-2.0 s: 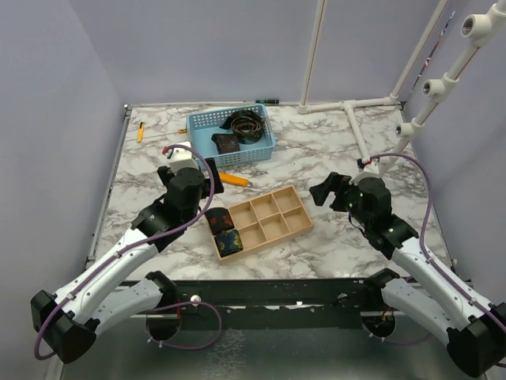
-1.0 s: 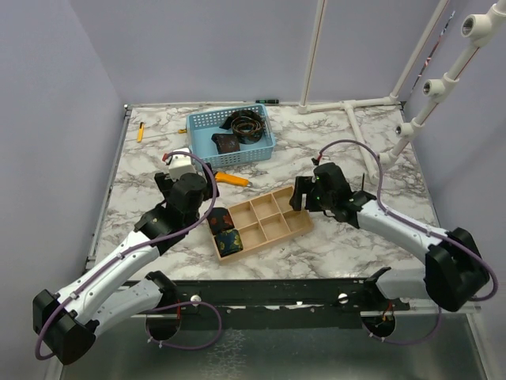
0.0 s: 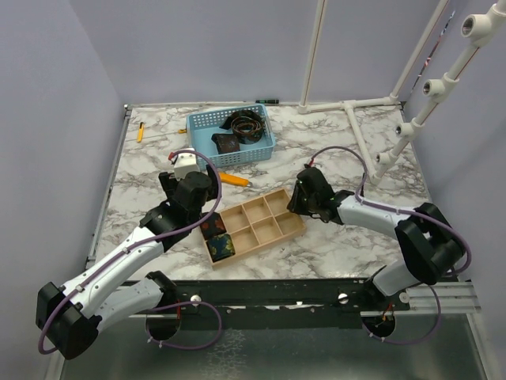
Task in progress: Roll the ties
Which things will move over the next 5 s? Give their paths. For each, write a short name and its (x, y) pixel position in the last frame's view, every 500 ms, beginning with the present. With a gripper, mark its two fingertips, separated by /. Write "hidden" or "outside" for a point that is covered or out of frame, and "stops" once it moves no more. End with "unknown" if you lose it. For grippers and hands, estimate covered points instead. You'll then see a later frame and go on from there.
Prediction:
brown floral tie: (226, 142) (226, 142) (226, 142) (226, 142) (226, 142) (224, 143) (220, 138) (234, 119) (295, 158) (301, 218) (298, 222)
wooden compartment tray: (251, 226) (213, 196) (176, 199) stops
rolled dark tie with red pattern: (212, 226) hidden (145, 174) stops
rolled blue tie with yellow pattern: (221, 247) hidden (139, 196) stops
robot's left gripper: (181, 183)/(211, 179) (179, 182)/(209, 177) (178, 182)/(208, 176) (175, 181)/(206, 174) (176, 180)/(207, 174) (177, 180)/(207, 174) (177, 180)/(207, 174) (173, 179)/(203, 172) (189, 175)/(218, 173) (237, 198)/(260, 202) (243, 212)/(267, 216)
robot's right gripper: (288, 208)/(293, 208) (256, 206)/(259, 208) (215, 200)/(225, 205) (236, 152)/(255, 153) (227, 140)/(244, 134) (215, 148)/(232, 140) (227, 150)/(228, 150) (236, 102)/(236, 102) (303, 169)/(303, 169) (305, 217)/(305, 217) (289, 224)/(302, 220)

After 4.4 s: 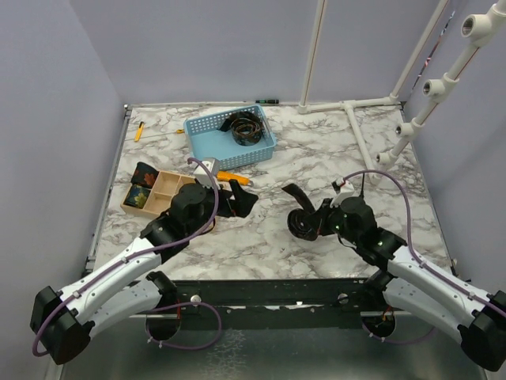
brown floral tie: (301, 217) (299, 221) (296, 225) (293, 229) (295, 231) (293, 234) (288, 231) (283, 224) (290, 232) stops
robot's left gripper: (233, 192)/(257, 196) (245, 211)/(268, 216) (240, 218)/(264, 222) (248, 228)/(271, 233) (267, 224)/(289, 229) (279, 236)/(288, 239) (275, 239)/(275, 239) (264, 225)/(266, 225) (252, 216)/(268, 226) (263, 222)/(286, 231) (275, 234)/(276, 234)
robot's right gripper: (306, 217)/(306, 217) (293, 223)/(296, 222) (281, 214)/(304, 207) (291, 212)/(304, 210) (302, 220)/(306, 220) (305, 220)/(309, 220) (308, 218)/(308, 218) (311, 207)/(311, 207) (314, 221)/(319, 221) (312, 227)/(327, 233) (304, 234)/(324, 242)

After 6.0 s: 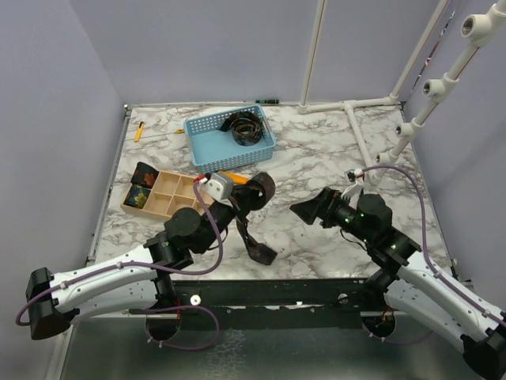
brown floral tie: (257, 210) (273, 167) (293, 182) (297, 176) (278, 119) (311, 69) (326, 48) (334, 51) (333, 43) (339, 70) (354, 99)
robot's left gripper: (259, 184)/(259, 184) (287, 139)/(288, 140) (303, 139)/(303, 141) (315, 147)/(315, 148) (277, 80)/(278, 80) (309, 43)/(310, 43) (315, 23)/(316, 23) (329, 40)/(330, 40) (323, 21)/(324, 20) (327, 40)/(328, 40) (193, 135)/(225, 132)
robot's right gripper: (292, 207)/(307, 208) (289, 208)/(293, 194) (303, 228)/(293, 190) (291, 218)/(277, 187) (334, 191)/(333, 161) (312, 134)/(294, 143) (338, 100)/(305, 115) (327, 85)/(296, 103) (318, 88)/(292, 103) (308, 93)/(308, 93) (398, 68)/(398, 68)

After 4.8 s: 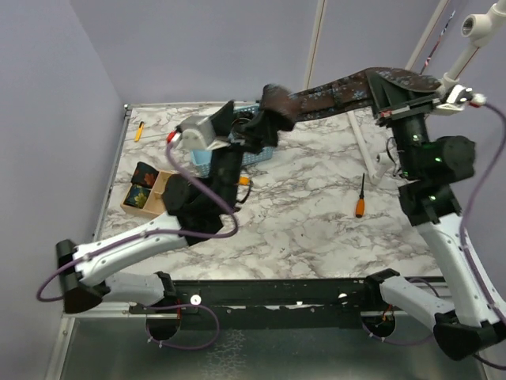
brown floral tie: (345, 93) (372, 110) (363, 113) (335, 123) (239, 136) (268, 189) (328, 243) (330, 260) stops
robot's left gripper: (234, 100)/(270, 98) (161, 165)/(184, 165) (206, 187)/(229, 188) (214, 192)/(233, 198) (156, 179)/(174, 176) (156, 183)/(175, 177) (204, 202)/(228, 199) (226, 234)/(249, 231) (234, 266)/(250, 263) (239, 269)/(250, 266) (244, 271)/(252, 269)
robot's right gripper: (368, 72)/(368, 72) (376, 75)/(376, 75) (343, 102)/(343, 102) (336, 104)/(336, 104) (197, 130)/(197, 130) (302, 126)/(302, 126) (367, 204)/(367, 204) (379, 215)/(379, 215) (378, 213)/(378, 213) stops

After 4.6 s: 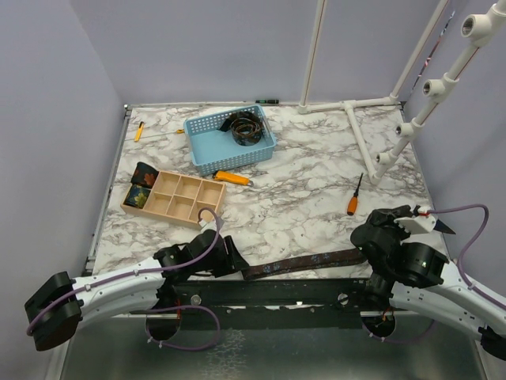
brown floral tie: (330, 258) (330, 258) (330, 258) (329, 249) (318, 247) (299, 235) (296, 209) (307, 182) (316, 161) (320, 152) (329, 145)
robot's left gripper: (239, 269)/(249, 266) (245, 272)/(252, 270) (248, 272)/(248, 272) (253, 257)/(253, 257) (246, 246)/(246, 246) (237, 207)/(237, 207) (285, 111)/(285, 111) (302, 79)/(302, 79) (331, 51)/(331, 51) (317, 61)/(317, 61) (272, 115)/(272, 115)
robot's right gripper: (377, 211)/(377, 211) (376, 211)/(376, 211) (376, 211)/(376, 211) (382, 190)/(399, 205) (357, 175)/(382, 185) (329, 201)/(351, 209) (333, 181)/(352, 189) (299, 203)/(305, 203) (264, 174)/(261, 179) (303, 129)/(292, 144) (357, 137)/(343, 150)

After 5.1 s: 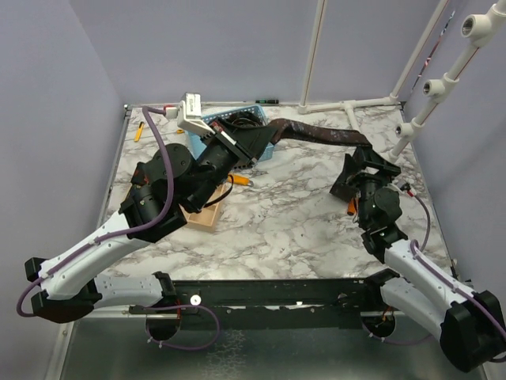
brown floral tie: (330, 144) (353, 162) (361, 176) (320, 207) (308, 208) (301, 211) (298, 213) (301, 210) (308, 195) (300, 202) (293, 208)
orange-handled screwdriver: (355, 196) (362, 199) (373, 200) (377, 198) (377, 198) (377, 198) (377, 198) hidden hidden hidden (377, 198)
robot's left gripper: (273, 126)/(273, 126) (271, 178)/(271, 178) (288, 199)/(288, 199) (244, 232)/(244, 232) (232, 230)/(232, 230) (226, 232)/(226, 232) (223, 234)/(223, 234) (222, 234)/(222, 234) (223, 234)/(223, 234) (213, 237)/(213, 237) (210, 237)/(210, 237)
robot's right gripper: (363, 140)/(350, 153) (405, 139)/(403, 152) (417, 156)/(427, 172) (383, 194)/(393, 212) (372, 181)/(387, 199) (346, 188)/(355, 212) (343, 191)/(348, 217) (348, 195)/(348, 195) (356, 182)/(366, 190) (348, 205)/(359, 223) (344, 199)/(353, 211)

